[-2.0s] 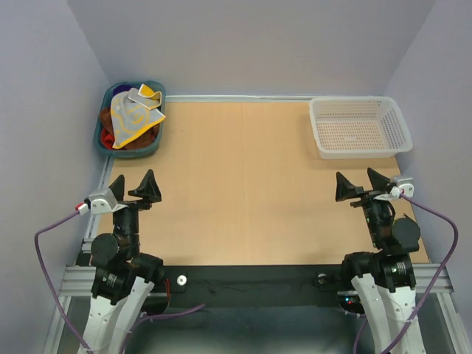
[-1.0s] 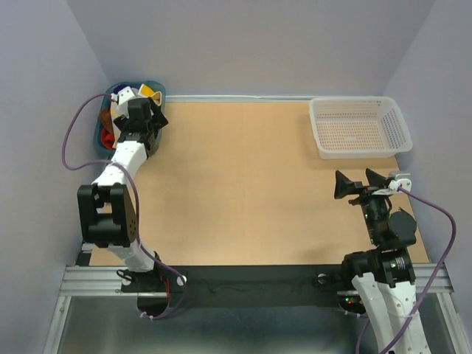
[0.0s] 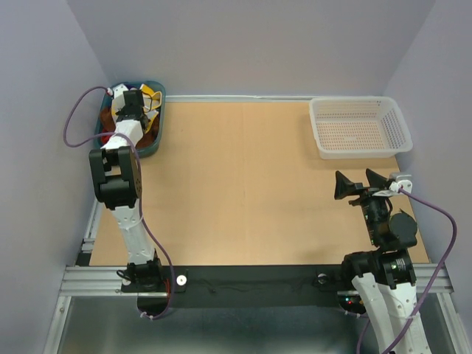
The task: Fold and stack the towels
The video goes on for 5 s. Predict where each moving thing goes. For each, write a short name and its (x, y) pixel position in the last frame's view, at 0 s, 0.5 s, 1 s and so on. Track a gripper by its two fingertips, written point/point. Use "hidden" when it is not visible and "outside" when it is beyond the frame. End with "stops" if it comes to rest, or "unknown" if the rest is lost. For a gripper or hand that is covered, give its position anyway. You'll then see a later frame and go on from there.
yellow and grey patterned towel: (136, 111) (139, 103) (141, 97) (166, 92) (234, 160) (251, 209) (254, 218) stops
robot's left gripper: (136, 125)/(136, 125) (121, 107)/(121, 107) (126, 98)/(126, 98) (162, 30)/(162, 30) (236, 167)/(236, 167) (266, 236)/(283, 246) (213, 188)/(231, 186) (202, 192)/(217, 190) (202, 189)/(217, 187) (204, 185)/(216, 183) (209, 180)/(215, 179)
robot's right gripper: (337, 169)/(363, 167) (337, 169)/(363, 167) (335, 170)/(361, 167) (338, 161)/(363, 163) (325, 143)/(349, 141) (302, 156)/(322, 156) (273, 166)/(288, 164) (261, 168)/(272, 164) (261, 166)/(268, 162) (263, 164)/(263, 164) (263, 165)/(263, 165)

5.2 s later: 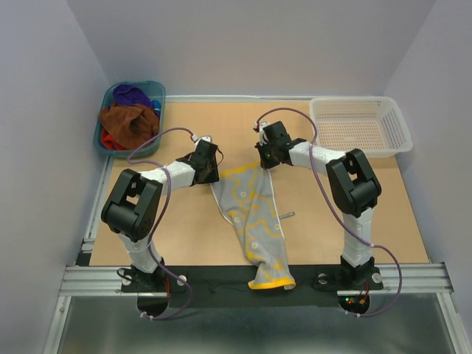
yellow and grey patterned towel: (254, 218) (254, 220) (246, 186) (244, 134) (247, 142) (247, 169) (246, 167) (246, 178) (246, 187) (246, 190) (246, 191)
robot's left gripper: (208, 180)/(216, 179) (212, 182)/(212, 182) (210, 143)/(210, 143) (199, 84)/(199, 84) (188, 103)/(188, 103) (199, 103)/(199, 103) (213, 111)/(213, 111) (210, 135)/(210, 135) (208, 170)/(208, 170) (207, 176)/(207, 176) (208, 182)/(208, 182)
robot's right gripper: (263, 166)/(263, 166) (265, 167)/(265, 167) (270, 146)/(270, 146) (292, 82)/(292, 82) (306, 99)/(306, 99) (279, 98)/(279, 98) (279, 112)/(279, 112) (280, 134)/(280, 134) (279, 172)/(279, 172) (280, 177)/(280, 177) (282, 186)/(282, 186)

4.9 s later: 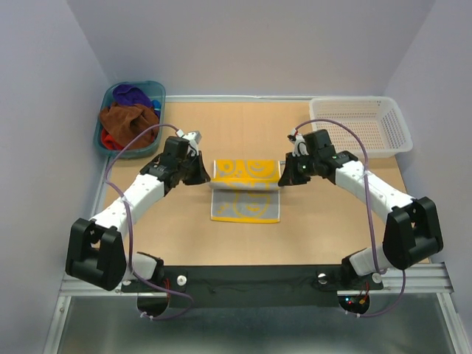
robot's left gripper: (208, 178)/(208, 178) (209, 191)/(209, 191) (193, 197)/(204, 194) (191, 189)/(204, 186) (205, 185)/(215, 183) (204, 190)/(215, 187) (210, 204)/(219, 202) (211, 208)/(217, 206) stops
robot's right gripper: (282, 183)/(282, 183) (280, 197)/(280, 197) (280, 215)/(290, 215) (280, 187)/(285, 187) (271, 171)/(275, 171) (272, 158)/(280, 159) (281, 187)/(289, 189) (278, 195)/(284, 198) (277, 200)/(280, 201) stops

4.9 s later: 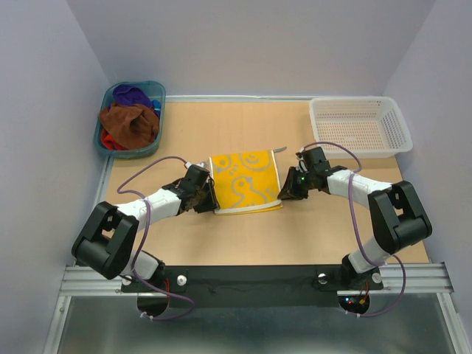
robot's left gripper: (214, 208)/(219, 207) (216, 209)/(217, 208) (215, 209)/(218, 208) (218, 207)/(218, 207) (219, 208)/(219, 208) (221, 216)/(221, 216) (210, 208)/(223, 204) (225, 167)/(227, 166) (212, 169)/(217, 167) (204, 163)/(210, 162) (203, 170)/(206, 169)
robot's right gripper: (277, 198)/(279, 198) (278, 200)/(278, 200) (278, 200)/(278, 200) (278, 199)/(278, 199) (280, 195)/(280, 195) (283, 206)/(283, 206) (278, 183)/(283, 184) (257, 150)/(261, 151) (267, 160)/(271, 160) (257, 151)/(260, 150) (256, 187)/(260, 186)

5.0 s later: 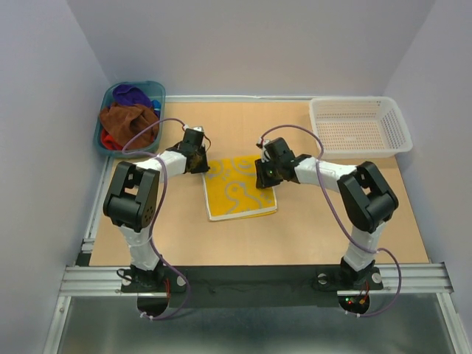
yellow and grey patterned towel: (240, 187) (243, 201) (243, 201) (243, 201) (244, 200) (244, 200) (244, 200) (244, 200) (244, 196) (245, 187) (245, 190)
robot's left gripper: (203, 170)/(206, 169) (205, 180)/(211, 179) (192, 168)/(210, 169) (193, 171)/(209, 173) (197, 173)/(212, 176) (204, 169)/(215, 171) (209, 170)/(217, 172) (211, 173)/(213, 173) (211, 167)/(211, 167) (211, 158)/(211, 158) (207, 170)/(207, 170)
robot's right gripper: (256, 187)/(260, 186) (265, 204)/(271, 202) (264, 166)/(272, 160) (266, 172)/(269, 168) (269, 171)/(269, 171) (268, 172)/(268, 172) (269, 172)/(269, 172) (269, 172)/(269, 172) (269, 163)/(269, 163) (274, 155)/(274, 155) (274, 171)/(274, 171)

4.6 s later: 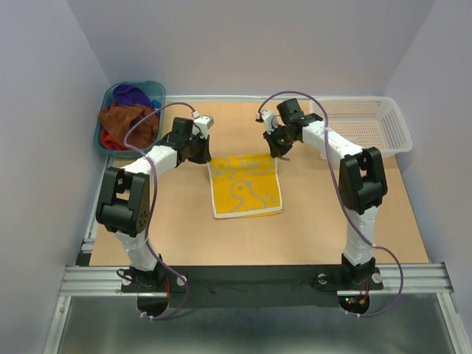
yellow and grey patterned towel: (245, 185) (245, 192) (245, 198) (245, 200) (246, 201) (246, 201) (246, 202) (245, 202) (242, 201) (237, 200) (237, 200)
robot's left gripper: (210, 159)/(210, 159) (208, 175)/(208, 175) (210, 193)/(210, 193) (210, 201)/(210, 201) (213, 209)/(213, 209) (216, 205)/(226, 203) (220, 218)/(223, 217) (219, 220)/(222, 220) (212, 211)/(216, 210) (204, 194)/(222, 194) (254, 208)/(266, 221)
robot's right gripper: (274, 155)/(274, 155) (275, 178)/(275, 178) (277, 182)/(277, 182) (278, 196)/(278, 196) (278, 196)/(279, 196) (272, 191)/(275, 190) (272, 215)/(275, 214) (273, 208)/(276, 208) (273, 211)/(275, 211) (281, 192)/(297, 192) (297, 188)/(318, 192)

